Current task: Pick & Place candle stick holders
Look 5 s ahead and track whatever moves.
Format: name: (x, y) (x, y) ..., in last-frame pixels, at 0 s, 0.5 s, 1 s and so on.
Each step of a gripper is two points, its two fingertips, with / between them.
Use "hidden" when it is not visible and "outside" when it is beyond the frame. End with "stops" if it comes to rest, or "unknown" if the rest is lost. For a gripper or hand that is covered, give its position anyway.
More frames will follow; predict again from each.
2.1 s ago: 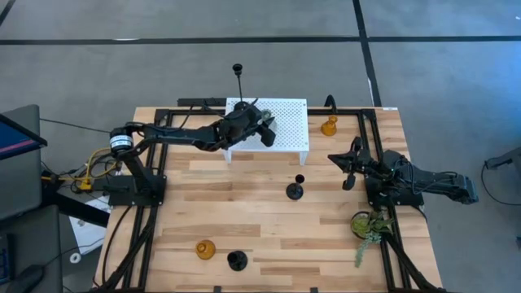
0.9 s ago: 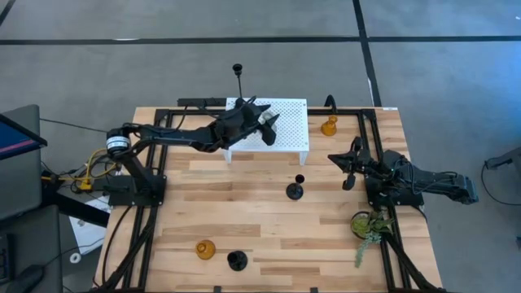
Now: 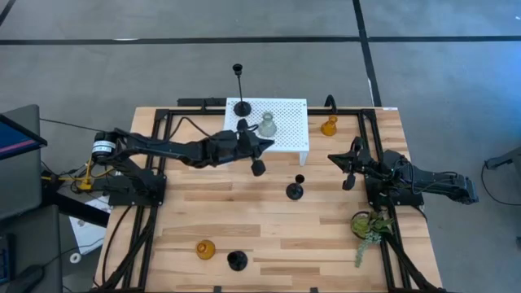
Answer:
clear glass vase: (267, 125) (267, 125) (267, 124) (268, 123) (267, 122) (266, 118) (265, 117) (266, 116) (266, 115) (267, 113) (269, 110)
robot's left gripper: (273, 142)/(273, 142) (268, 135)/(268, 135) (270, 134)/(270, 134) (269, 128)/(269, 128) (268, 121)/(268, 121) (266, 116)/(266, 116) (265, 124)/(265, 124) (262, 116)/(262, 116) (264, 117)/(264, 117) (264, 118)/(264, 118) (269, 118)/(269, 118)

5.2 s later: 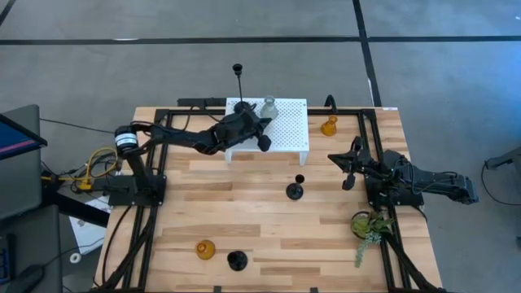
robot's left gripper: (271, 120)/(271, 120) (259, 125)/(259, 125) (232, 140)/(232, 140) (228, 163)/(228, 164) (224, 184)/(224, 184) stops
robot's right gripper: (328, 156)/(328, 156) (328, 155)/(328, 155) (328, 155)/(328, 155) (329, 154)/(329, 154) (329, 154)/(329, 154) (326, 166)/(326, 166) (317, 177)/(317, 177) (310, 184)/(310, 184) (300, 188)/(301, 183) (292, 192)/(293, 181) (292, 185)/(293, 185)

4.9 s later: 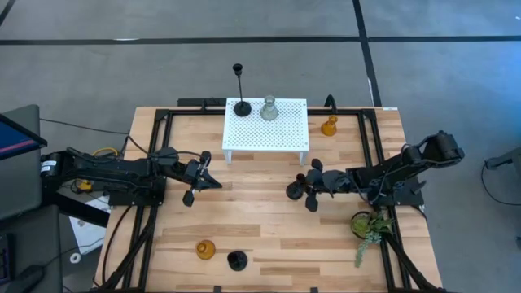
short black candlestick holder: (296, 187) (297, 174) (296, 155) (294, 117) (293, 99) stops
robot's right gripper: (292, 186)/(292, 184) (292, 186)/(292, 185) (293, 153)/(293, 153) (290, 111)/(290, 111) (290, 95)/(290, 95) stops

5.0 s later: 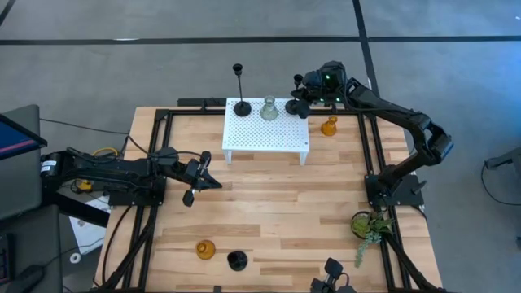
robot's right gripper: (291, 94)/(291, 94) (290, 95)/(291, 93) (290, 96)/(291, 93) (289, 100)/(291, 96) (289, 103)/(294, 93) (296, 112)/(301, 102) (303, 124)/(306, 117) (307, 137)/(307, 134) (310, 152)/(310, 148) (309, 167)/(308, 164) (305, 172)/(305, 169)

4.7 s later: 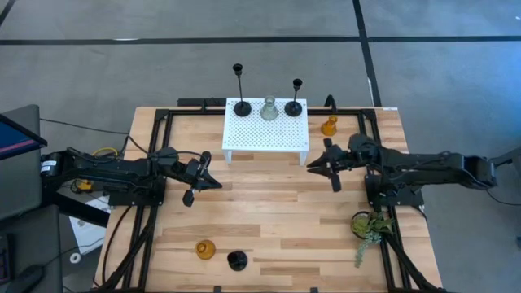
robot's left gripper: (222, 186)/(222, 187) (222, 186)/(222, 187) (222, 187)/(222, 187) (217, 212)/(217, 212) (219, 233)/(219, 233) (219, 252)/(219, 253) (227, 249)/(222, 254) (240, 254)/(229, 263) (240, 263)/(228, 273) (236, 266)/(232, 270) (239, 264)/(238, 265)
robot's right gripper: (307, 170)/(306, 167) (304, 174)/(304, 171) (296, 179)/(295, 176) stops

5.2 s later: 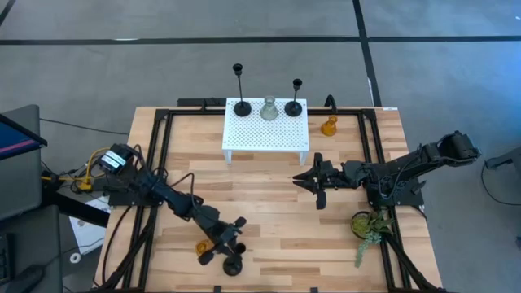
medium black candlestick holder: (234, 260) (245, 235) (248, 196) (259, 174) (265, 138) (270, 120) stops
robot's left gripper: (242, 259)/(241, 260) (252, 233)/(252, 234) (254, 192)/(254, 192) (265, 169)/(265, 170) (268, 130)/(268, 131) (275, 113)/(275, 113) stops
robot's right gripper: (293, 182)/(293, 179) (293, 182)/(293, 178) (294, 177)/(295, 174) (303, 171)/(304, 168) (323, 161)/(325, 158) stops

